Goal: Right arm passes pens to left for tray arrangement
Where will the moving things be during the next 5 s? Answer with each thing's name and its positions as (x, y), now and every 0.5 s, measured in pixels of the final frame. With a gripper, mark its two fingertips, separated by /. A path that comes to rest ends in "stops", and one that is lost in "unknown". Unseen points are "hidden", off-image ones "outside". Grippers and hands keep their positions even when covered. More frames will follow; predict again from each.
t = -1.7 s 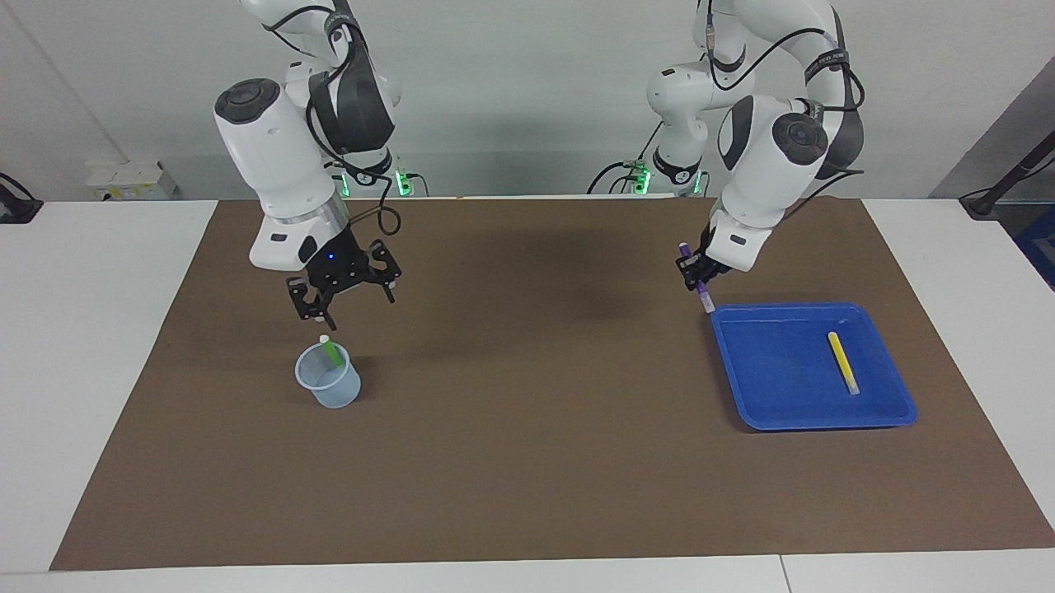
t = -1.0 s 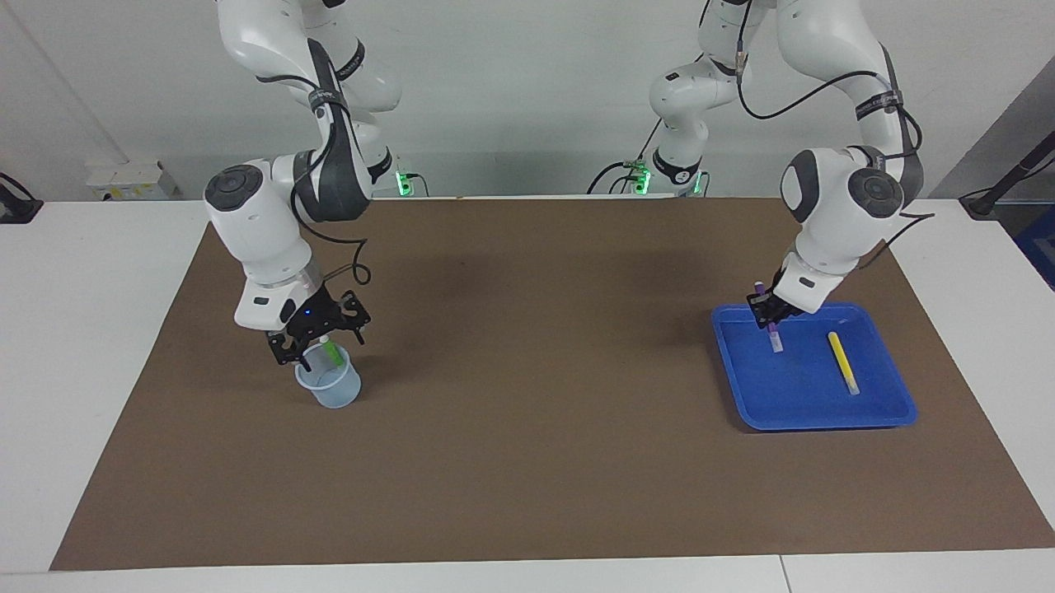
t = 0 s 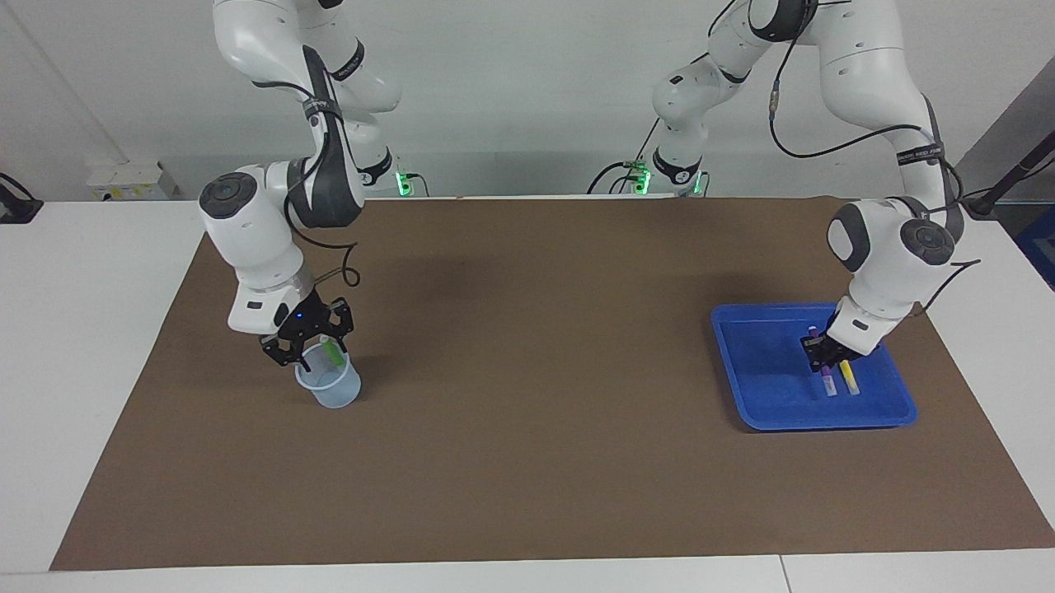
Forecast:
robot's left gripper: (816, 369)/(825, 368) (811, 373)/(820, 373) (809, 373)/(817, 372) (808, 372)/(816, 372) (801, 372)/(824, 371) (798, 371)/(830, 370) (800, 366)/(846, 363) (788, 367)/(836, 367) (782, 367)/(831, 367) (779, 367)/(824, 363) (798, 334)/(844, 324)
robot's right gripper: (309, 369)/(344, 351) (312, 368)/(340, 354) (316, 366)/(339, 354) (325, 362)/(334, 358) (324, 363)/(335, 357) (310, 378)/(348, 358) (306, 389)/(343, 370) (313, 387)/(336, 375) (312, 387)/(328, 379) (307, 394)/(332, 381) (313, 395)/(324, 389)

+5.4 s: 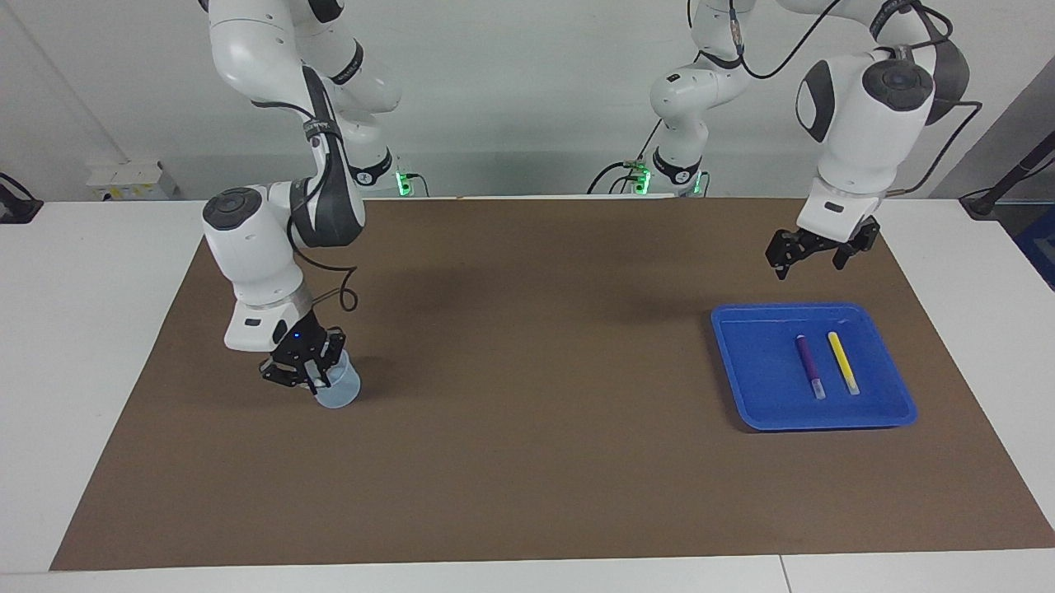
green pen: (326, 374) (306, 349) (301, 292) (348, 256) (381, 242) (443, 234) (507, 220) (536, 213) stops
robot's left gripper: (784, 277)/(837, 267) (768, 277)/(822, 269) (718, 279)/(753, 269) (655, 275)/(664, 255) (659, 280)/(646, 246) (643, 277)/(624, 238) (594, 278)/(573, 237) (600, 279)/(577, 235) (593, 262)/(576, 216) (580, 246)/(567, 200) (561, 243)/(551, 201)
robot's right gripper: (315, 392)/(326, 386) (309, 368)/(319, 363) (305, 308)/(316, 302) (346, 268)/(357, 263) (399, 254)/(410, 250) (460, 239)/(470, 237) (508, 225)/(518, 224) (526, 219)/(536, 218) stops

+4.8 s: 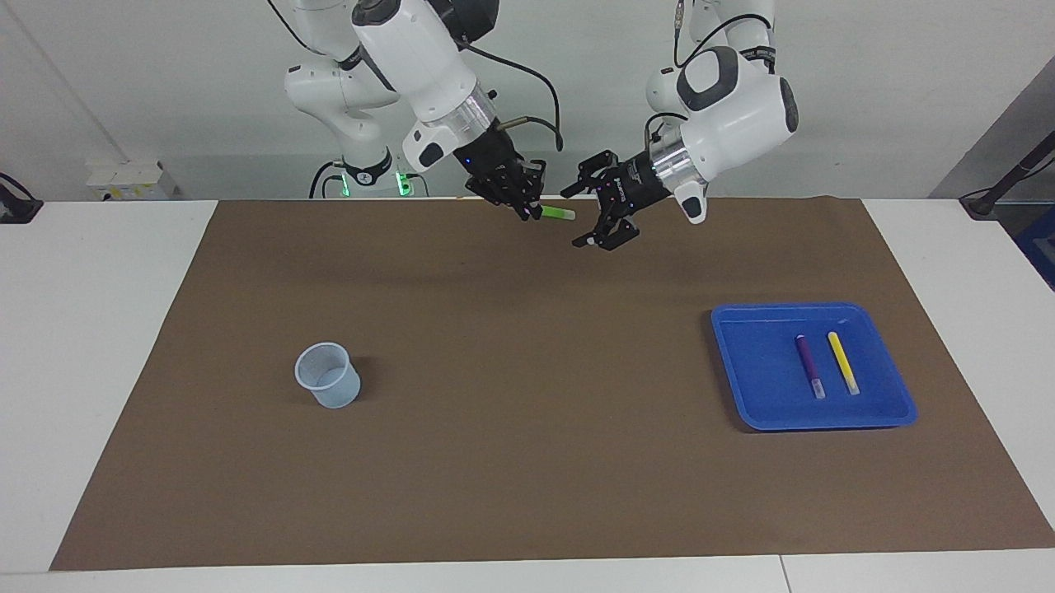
green pen: (541, 211) (541, 210) (545, 208) (549, 208) (568, 217) (584, 217) (639, 233) (701, 282) (736, 324) (760, 355) (761, 360)
robot's left gripper: (568, 246)/(556, 202) (553, 236)/(545, 203) (551, 229)/(549, 219) (557, 230)/(555, 221) (577, 239)/(575, 230) (571, 227)/(573, 220) (633, 248)/(639, 246) (692, 293)/(702, 293) (738, 343)/(747, 343) (754, 368)/(762, 368) (757, 374)/(766, 374)
robot's right gripper: (530, 217)/(539, 216) (529, 217)/(538, 216) (531, 214)/(540, 213) (536, 213)/(546, 212) (511, 214)/(549, 211) (441, 231)/(492, 222) (380, 248)/(435, 236) (319, 263)/(376, 250) (311, 265)/(369, 251) stops

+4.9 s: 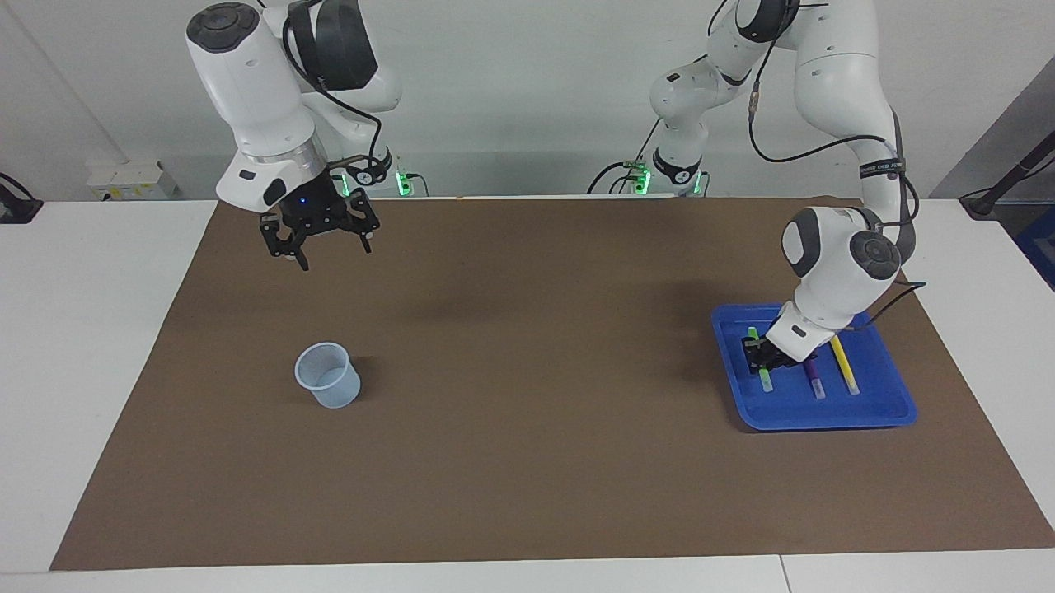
robot's left gripper: (756, 373)/(764, 373) (761, 377)/(770, 377) (757, 377)/(766, 377) (756, 377)/(767, 377) (743, 373)/(784, 374) (752, 374)/(795, 374) (760, 376)/(804, 376) (775, 371)/(822, 370) (788, 335)/(840, 334) (810, 293)/(867, 288) (808, 264)/(866, 257)
robot's right gripper: (309, 266)/(366, 250) (311, 264)/(368, 248) (280, 260)/(339, 247) stops

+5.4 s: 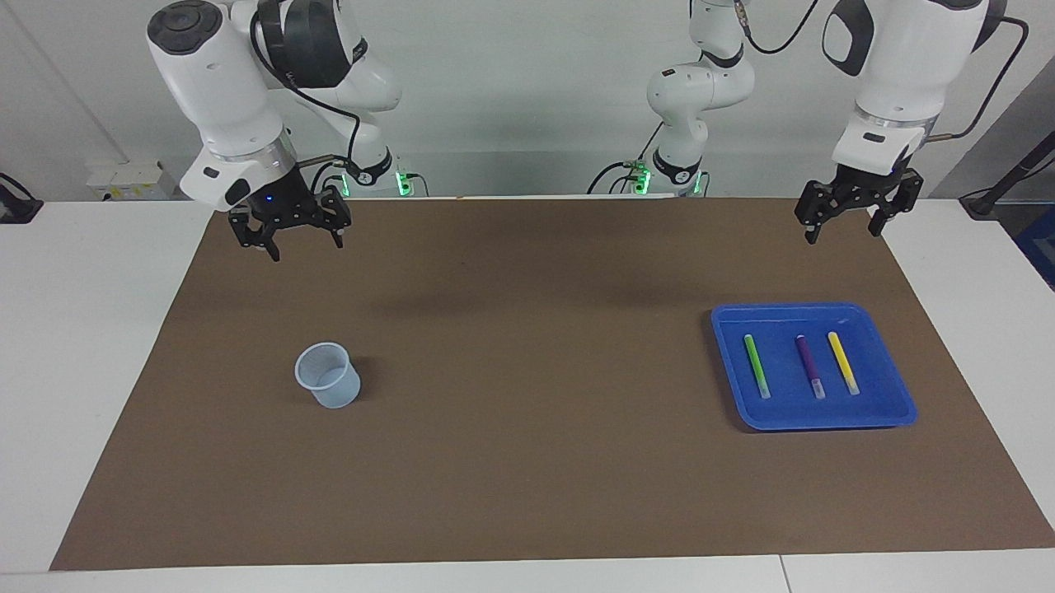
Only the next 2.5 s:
robot's left gripper: (815, 241)/(874, 233) (813, 205)/(869, 198) (811, 199)/(866, 193) (800, 198)/(855, 194) (794, 208)/(848, 204) (793, 219)/(849, 216)

